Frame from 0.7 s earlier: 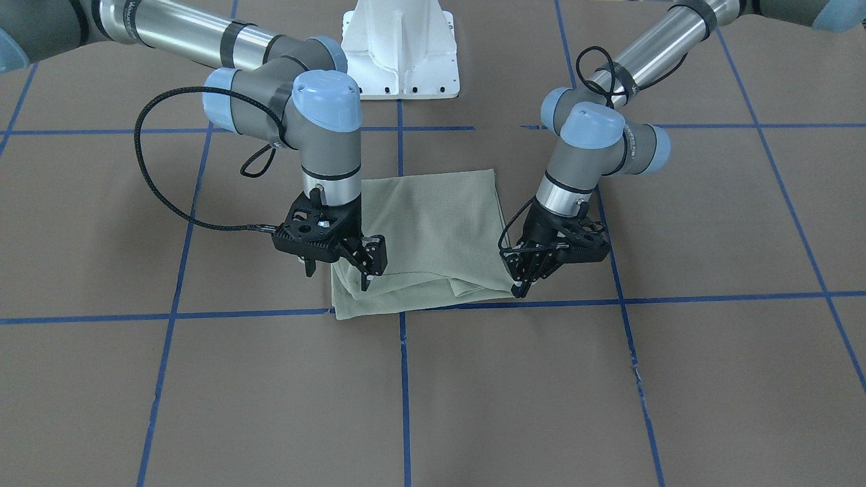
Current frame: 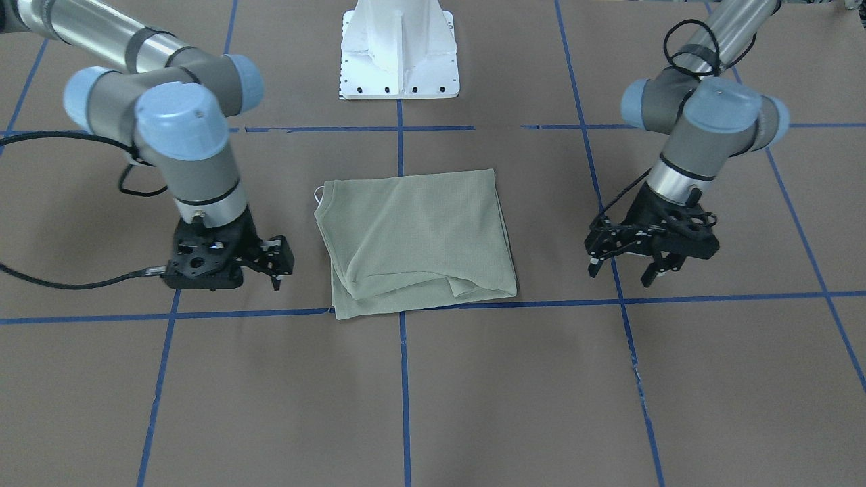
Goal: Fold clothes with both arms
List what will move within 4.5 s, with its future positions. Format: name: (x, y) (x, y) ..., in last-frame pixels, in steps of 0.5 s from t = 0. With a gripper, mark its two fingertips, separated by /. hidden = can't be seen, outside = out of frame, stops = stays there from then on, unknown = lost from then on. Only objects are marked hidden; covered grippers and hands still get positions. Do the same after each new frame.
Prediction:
robot's left gripper: (641, 286)/(591, 276) (847, 262)/(782, 244) outside outside outside stops
robot's right gripper: (285, 288)/(228, 287) (63, 272)/outside outside outside outside outside stops

